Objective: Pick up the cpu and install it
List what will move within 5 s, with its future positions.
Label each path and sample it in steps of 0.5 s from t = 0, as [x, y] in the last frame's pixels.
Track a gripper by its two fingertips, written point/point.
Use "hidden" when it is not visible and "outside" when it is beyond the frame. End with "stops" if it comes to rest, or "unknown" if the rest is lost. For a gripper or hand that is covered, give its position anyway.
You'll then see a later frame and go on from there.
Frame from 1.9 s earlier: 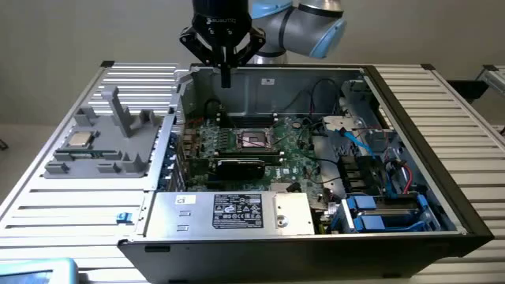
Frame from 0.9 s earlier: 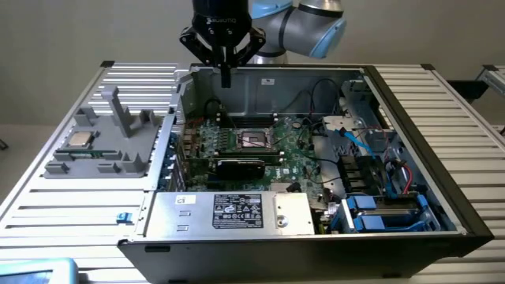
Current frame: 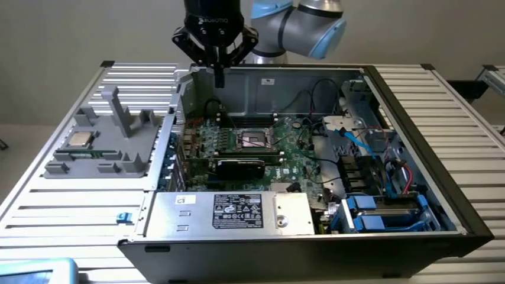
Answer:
gripper: [222, 85]/[221, 85] [209, 85]/[208, 85] [198, 85]/[197, 85] [187, 84]/[186, 84] [174, 83]/[173, 83] [162, 81]/[161, 81] [149, 81]/[149, 80] [137, 80]/[136, 80] [125, 79]/[124, 79] [113, 78]/[112, 78] [100, 79]/[99, 79]

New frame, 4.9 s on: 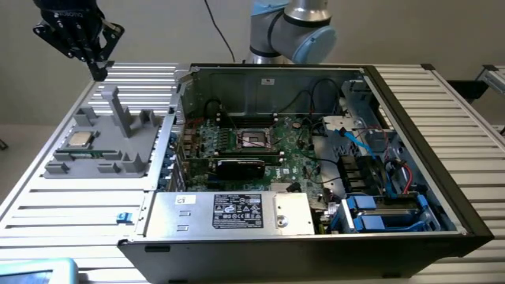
gripper: [102, 79]/[101, 79] [90, 80]/[89, 80] [77, 81]/[77, 81] [66, 81]/[65, 81] [56, 81]/[56, 81] [53, 79]/[53, 79] [47, 77]/[47, 77] [41, 77]/[41, 77] [39, 74]/[38, 74] [37, 72]/[37, 72] [34, 72]/[33, 72]

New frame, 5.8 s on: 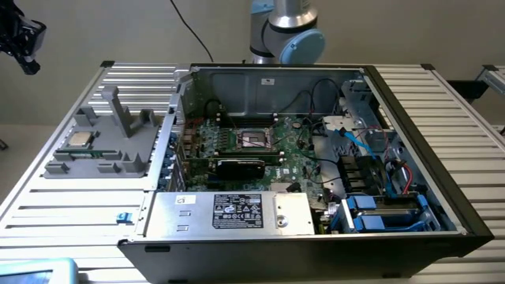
gripper: [34, 72]/[33, 72] [34, 72]/[33, 72] [36, 72]/[31, 72] [42, 72]/[24, 71] [46, 72]/[19, 70] [47, 75]/[20, 73] [48, 79]/[21, 77] [50, 84]/[23, 82] [54, 88]/[27, 86] [58, 91]/[32, 90] [61, 95]/[36, 93]

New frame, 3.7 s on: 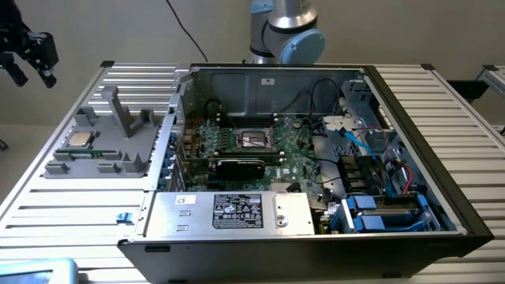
gripper: [51, 85]/[24, 84] [55, 89]/[29, 87] [59, 93]/[33, 91] [63, 97]/[37, 95] [65, 100]/[40, 99] [67, 104]/[42, 102] [71, 107]/[43, 105] [73, 110]/[45, 108] [76, 113]/[48, 112] [77, 115]/[49, 114] [78, 117]/[50, 116]

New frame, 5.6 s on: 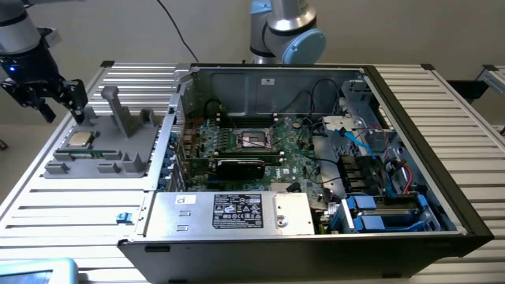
gripper: [80, 121]/[53, 120] [82, 125]/[55, 124] [83, 129]/[57, 127] [85, 131]/[58, 130] [86, 133]/[60, 132] [88, 134]/[62, 133] [88, 135]/[63, 134] [89, 136]/[63, 135] [91, 137]/[63, 136] stops

